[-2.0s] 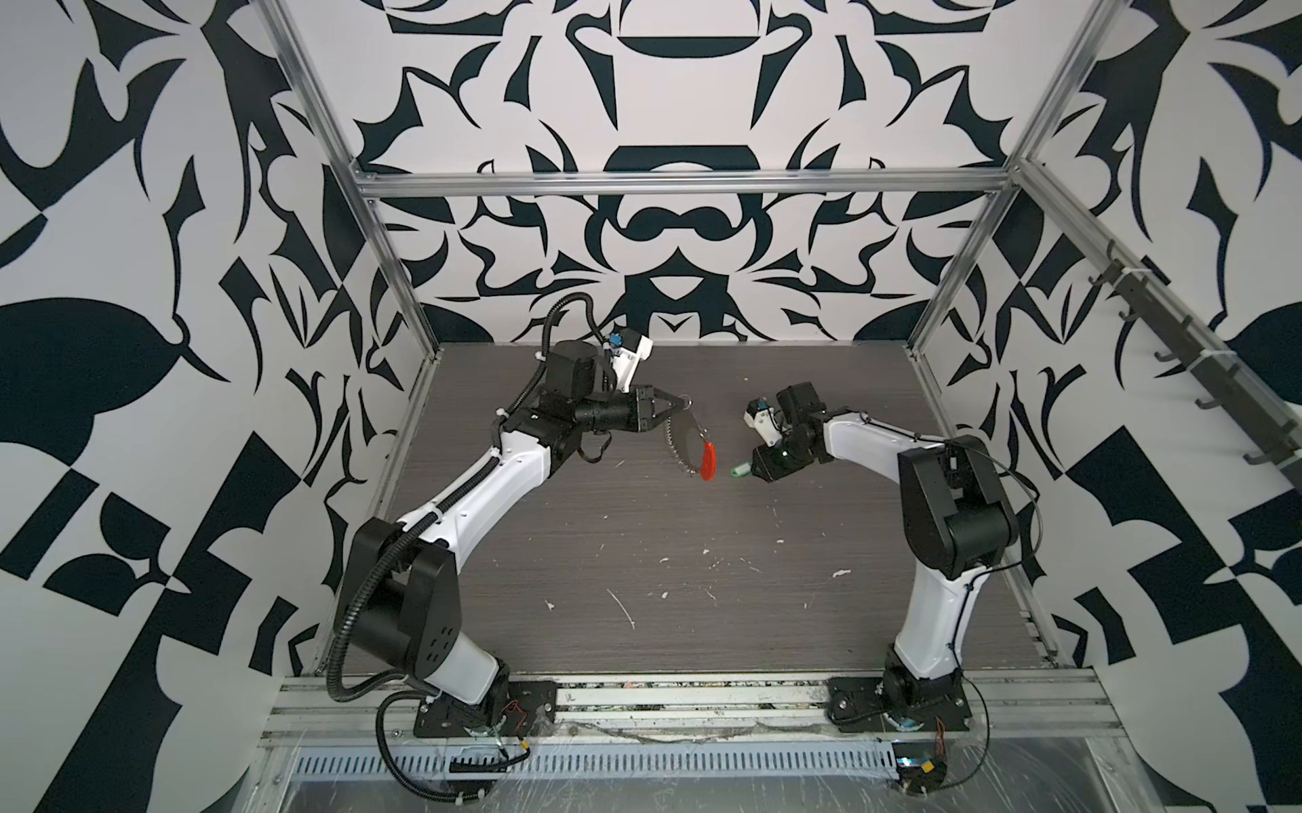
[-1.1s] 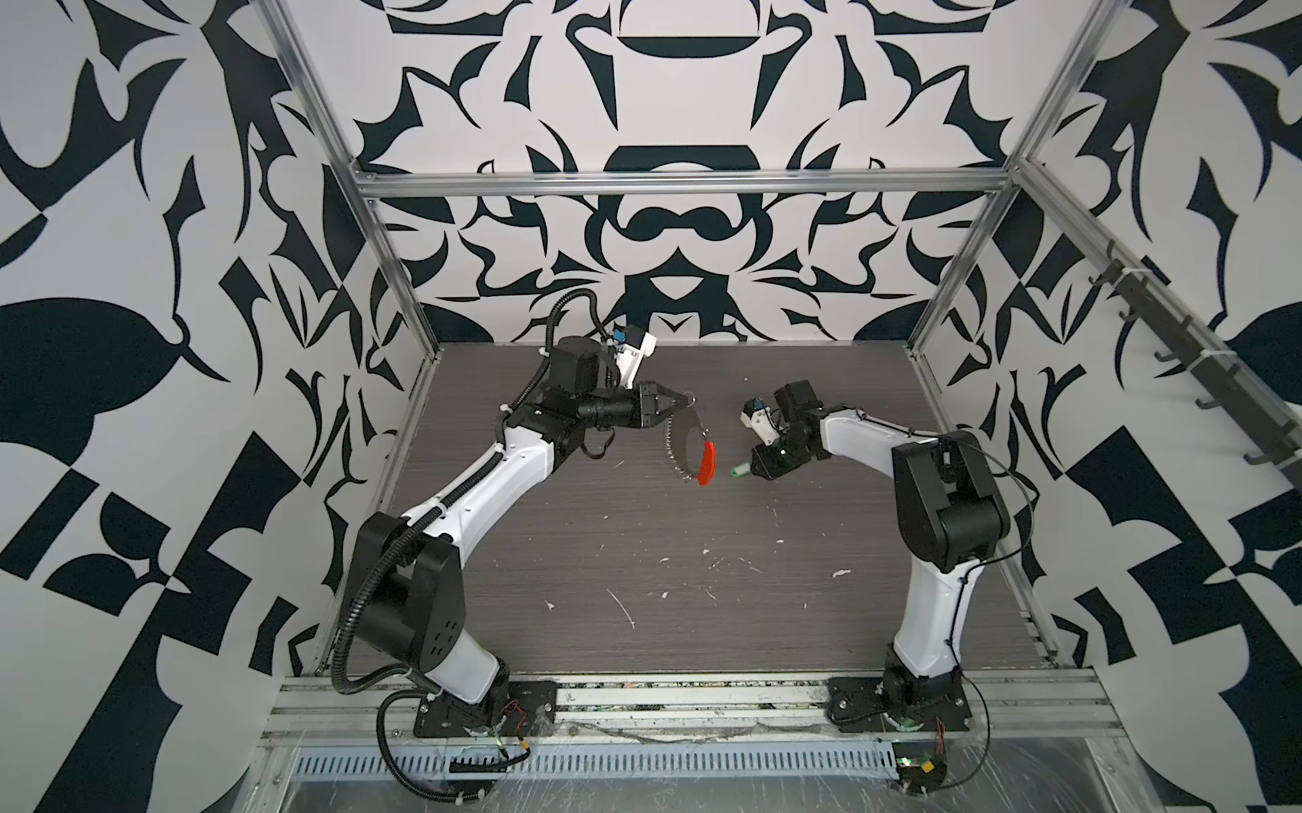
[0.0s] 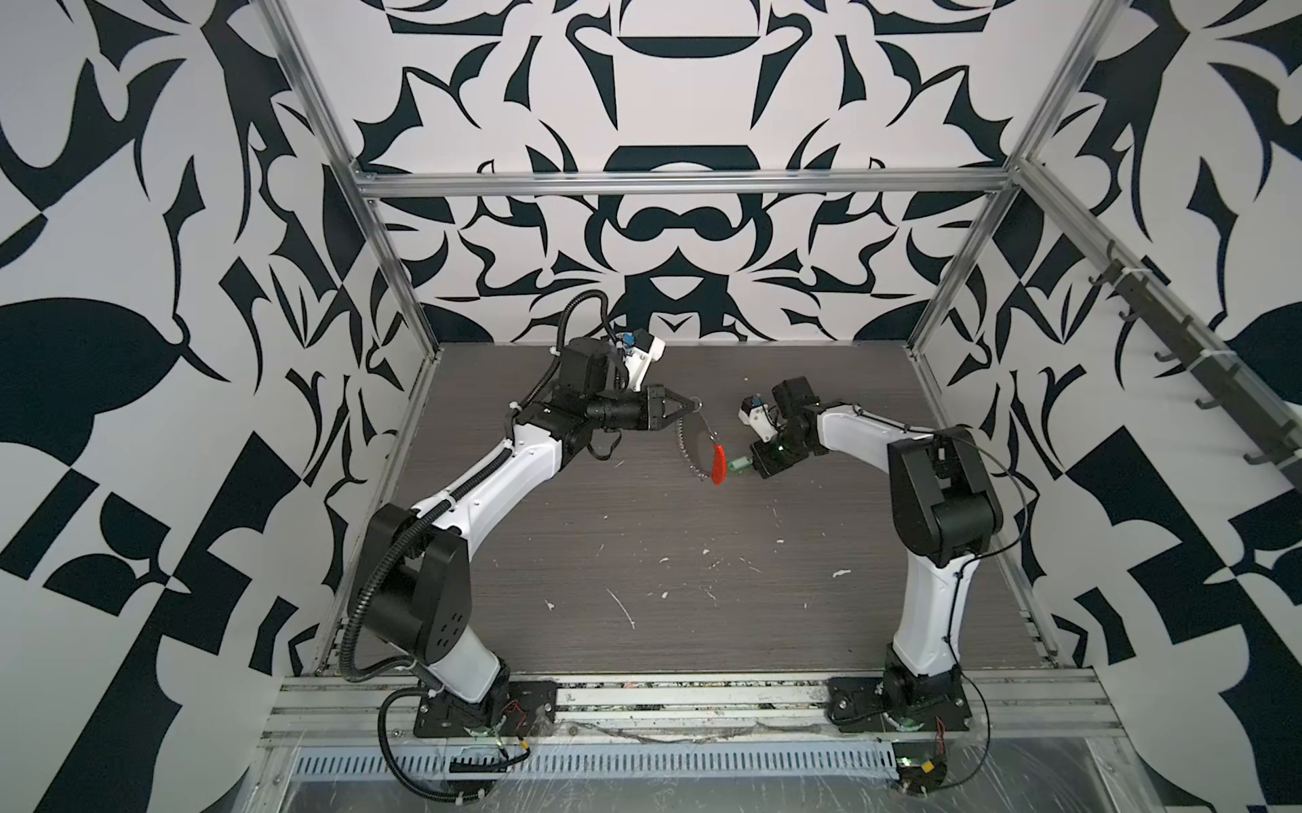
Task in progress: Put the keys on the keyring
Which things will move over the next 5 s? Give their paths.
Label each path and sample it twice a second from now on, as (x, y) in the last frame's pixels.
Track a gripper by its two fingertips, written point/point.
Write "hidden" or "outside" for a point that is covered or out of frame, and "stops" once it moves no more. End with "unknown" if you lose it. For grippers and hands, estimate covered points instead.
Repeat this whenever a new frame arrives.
large keyring with red grip: (702, 445) (700, 449) (698, 454) (698, 456) (697, 458) (694, 461) (666, 432) (660, 430) (662, 438) (663, 448) (665, 457)
key with green tag: (743, 463) (736, 468) (729, 472) (726, 474) (726, 474) (725, 474) (732, 413) (741, 433) (741, 456) (735, 463) (727, 464)
robot's left gripper: (694, 407)/(694, 407) (693, 413)/(693, 413) (690, 418)/(690, 418) (689, 419)/(689, 419) (689, 420)/(689, 420) (687, 425)/(687, 425) (657, 399)/(657, 399) (642, 392)/(642, 392) (650, 413)/(650, 413) stops
robot's right gripper: (754, 466)/(755, 466) (741, 481)/(742, 481) (734, 488)/(742, 486) (727, 479)/(745, 474) (730, 484)/(741, 480) (735, 480)/(736, 480) (745, 422)/(746, 422) (751, 456)/(751, 456) (752, 500)/(752, 500) (753, 494)/(753, 494) (724, 459)/(724, 459)

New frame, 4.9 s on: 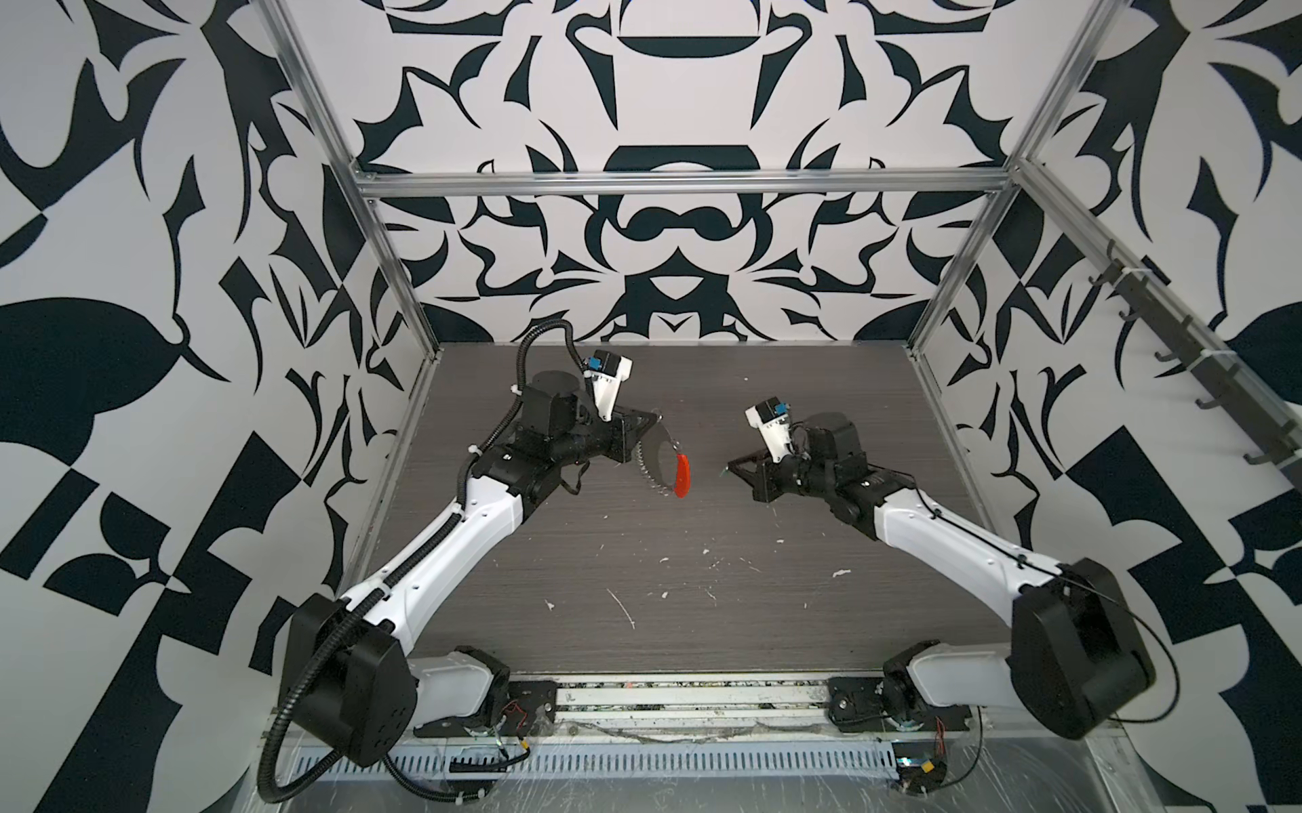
large keyring with red grip: (663, 455) (672, 463) (682, 465) (698, 462) (709, 463) (706, 463) (702, 459) (696, 457) (706, 459) (699, 446) (703, 429)
key with green tag: (730, 467) (714, 452) (712, 436) (717, 428) (713, 431) (706, 435) (708, 431) (702, 431) (701, 428) (708, 422) (713, 405)
robot's left gripper: (656, 418)/(656, 418) (669, 418)/(669, 418) (672, 424)/(672, 424) (699, 424)/(699, 424) (703, 417)/(703, 417) (706, 418)/(706, 418) (705, 418)/(705, 418) (703, 420)/(703, 420) (703, 420)/(703, 420) (705, 405)/(705, 405) (708, 386)/(708, 386)
robot's right gripper: (731, 466)/(731, 465) (706, 442)/(706, 442) (726, 425)/(726, 424) (720, 420)/(721, 420) (717, 421)/(717, 421) (709, 420)/(709, 420) (710, 414)/(710, 414) (707, 410)/(707, 409) (713, 412)/(713, 412) (715, 404)/(715, 404) (715, 393)/(717, 393)

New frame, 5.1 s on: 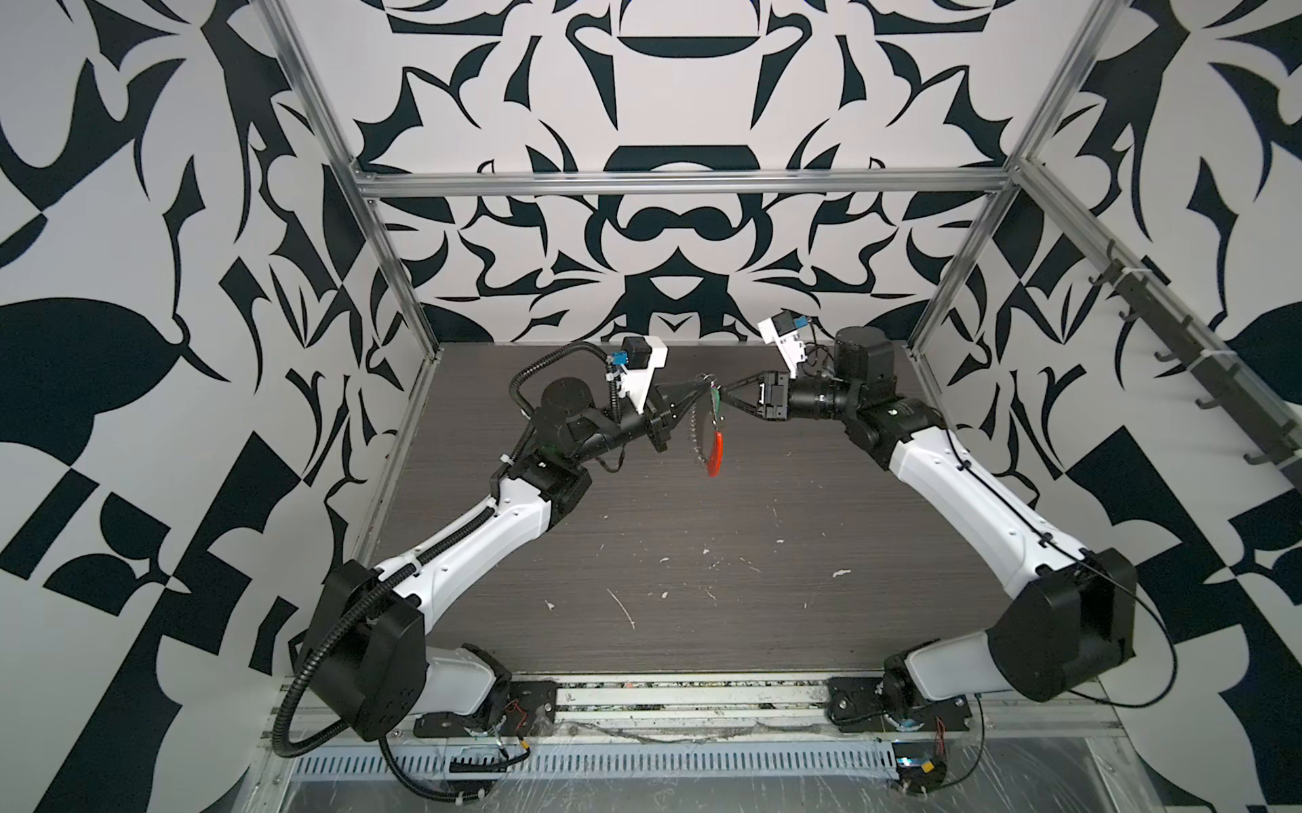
robot's left gripper: (709, 384)/(709, 384) (706, 381)/(706, 381) (709, 380)/(709, 380) (707, 373)/(707, 373) (706, 367)/(706, 367) (706, 366)/(706, 366) (687, 384)/(699, 402) (702, 396)/(708, 413) (702, 395)/(706, 408) stops
robot's right gripper: (719, 392)/(722, 392) (738, 365)/(744, 361) (718, 368)/(722, 363) (714, 368)/(716, 365) (709, 367)/(709, 367) (710, 366)/(710, 366) (722, 392)/(723, 392) (720, 406)/(720, 405) stops

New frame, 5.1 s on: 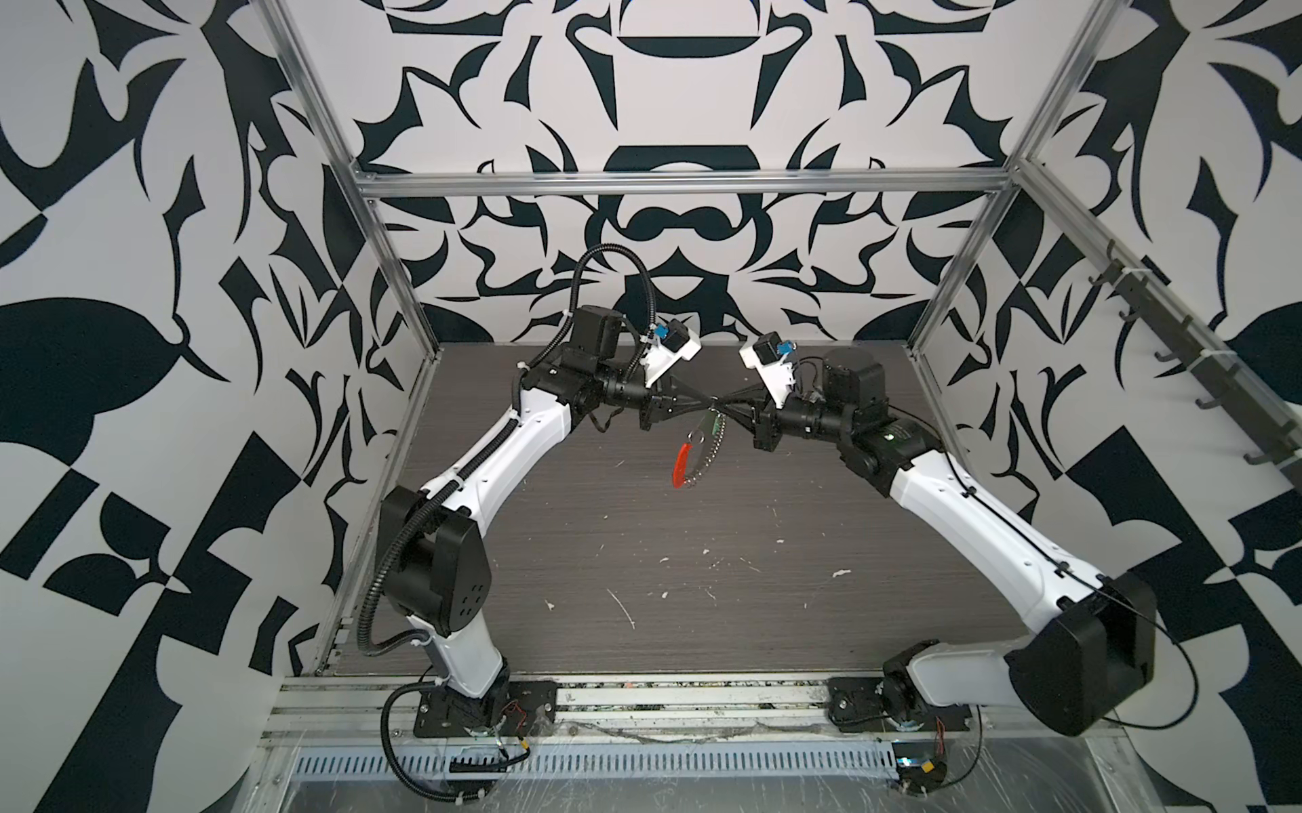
large keyring with red grip: (700, 447) (704, 443) (712, 430) (721, 420) stops
key with green tag: (718, 423) (718, 419) (723, 402) (726, 393) stops
robot's left gripper: (713, 404)/(713, 404) (710, 400)/(710, 400) (710, 386)/(710, 386) (711, 379)/(711, 379) (711, 372)/(711, 372) stops
robot's right gripper: (715, 403)/(715, 403) (717, 399)/(722, 394) (726, 378)/(734, 373) (723, 374)/(727, 370) (723, 373)/(723, 373) (718, 371)/(718, 371) (718, 380)/(719, 380) (746, 368)/(751, 365) (727, 371)/(731, 368) (728, 364)/(732, 361) (724, 358)/(725, 357)

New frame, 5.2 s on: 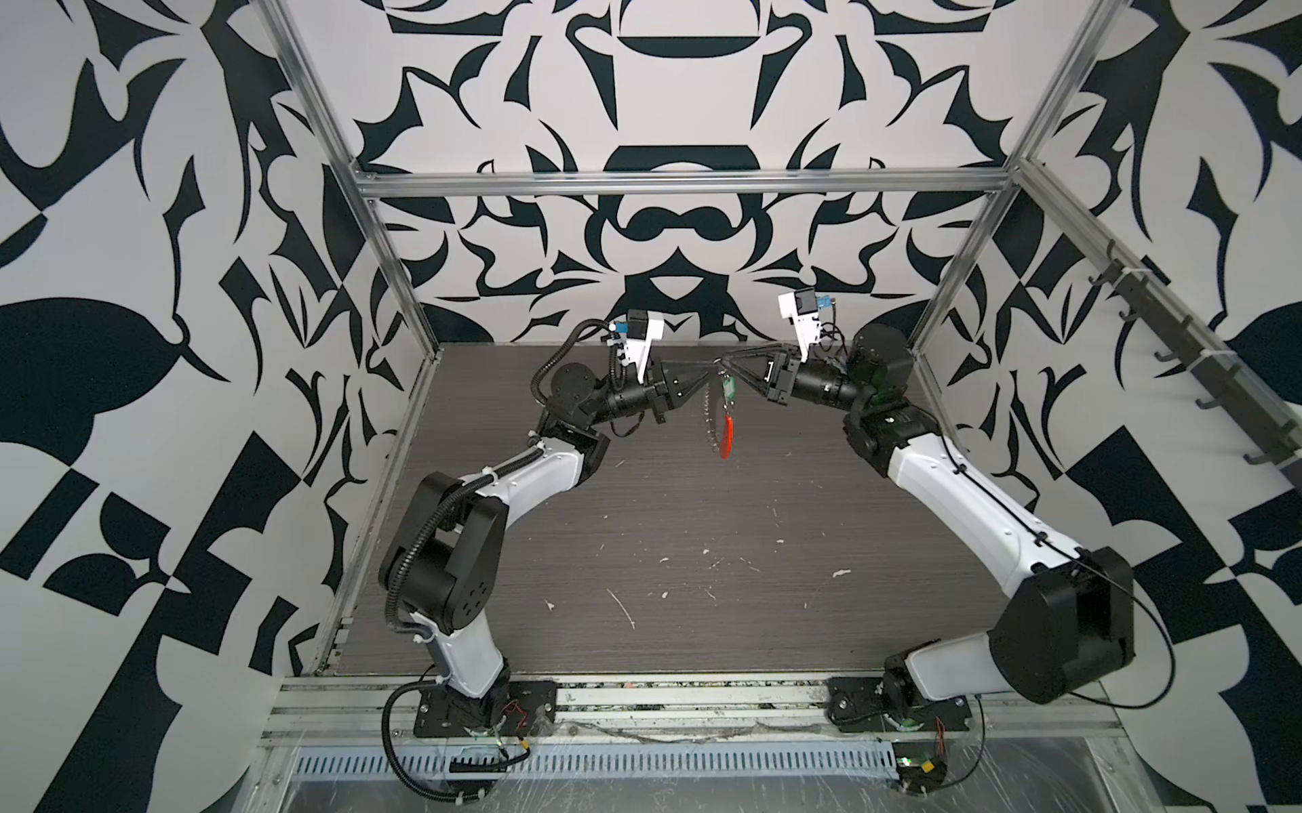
large keyring with red grip: (718, 411) (706, 415) (710, 417) (709, 422) (700, 435) (701, 448) (698, 444) (701, 442) (710, 426) (712, 415) (703, 397)
key with green tag: (728, 384) (724, 386) (724, 388) (720, 403) (720, 421) (715, 420) (713, 420) (716, 416) (723, 402) (723, 393) (718, 386)
robot's left gripper: (717, 367)/(717, 367) (716, 365)/(716, 365) (716, 365)/(716, 365) (699, 373)/(703, 382) (701, 386)/(705, 401) (703, 396)/(705, 409) (706, 401)/(707, 404) (708, 396)/(708, 396) (712, 386)/(712, 386) (711, 375)/(711, 375) (711, 367)/(711, 367)
robot's right gripper: (722, 359)/(723, 357) (721, 361)/(722, 360) (721, 362)/(721, 362) (719, 380)/(720, 379) (716, 395)/(716, 395) (709, 398)/(709, 397) (707, 397)/(707, 397) (710, 393)/(713, 388) (721, 388)/(731, 378) (720, 387)/(728, 378) (717, 376)/(717, 375)

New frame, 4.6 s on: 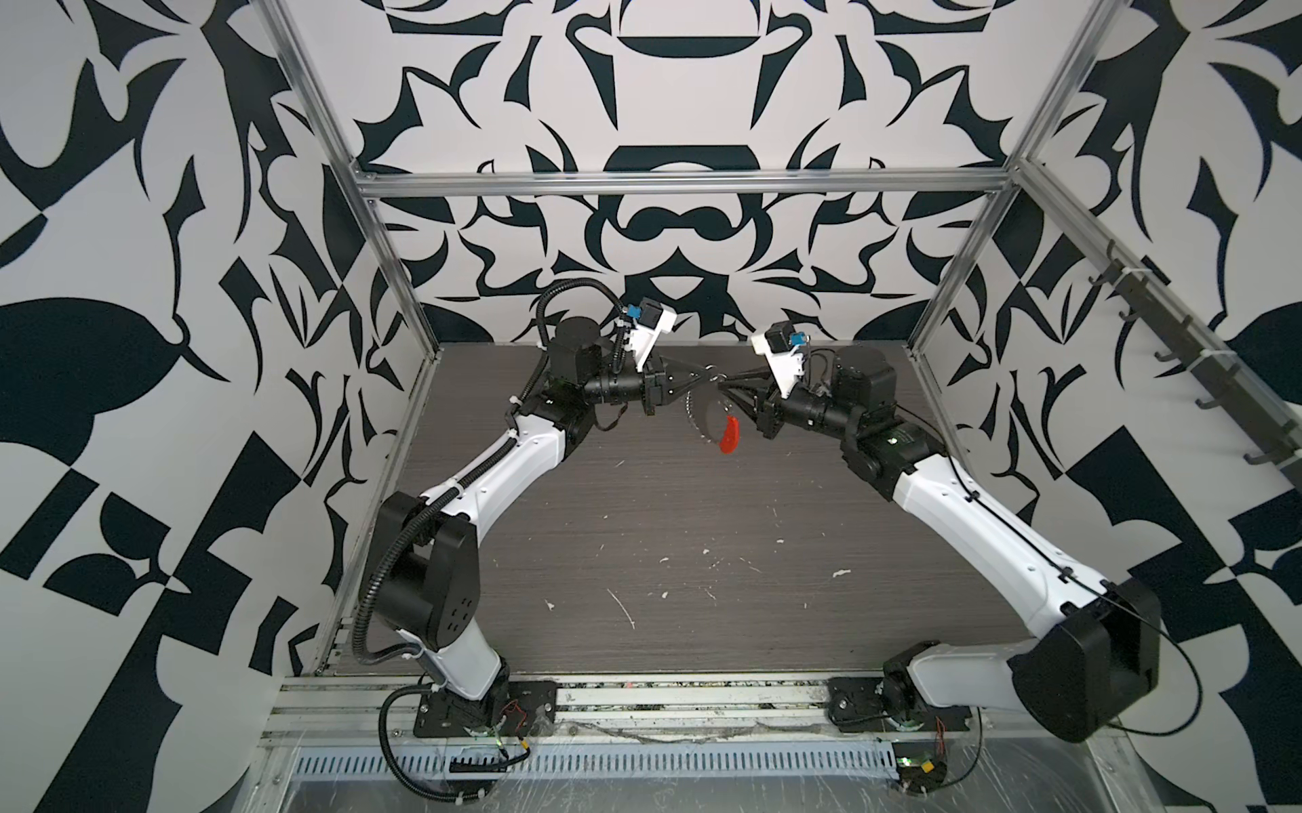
robot's left gripper: (711, 375)/(711, 375) (712, 362)/(712, 362) (712, 350)/(712, 350) (718, 351)/(718, 351) stops
robot's right gripper: (721, 384)/(726, 378) (715, 373)/(716, 373) (711, 366)/(712, 364) (754, 349)/(759, 345) (724, 361)/(727, 358) (710, 372)/(712, 369) (745, 372)/(751, 366) (731, 359)/(736, 356) (735, 351)/(740, 347) (729, 347)/(731, 345) (727, 345)/(729, 342)

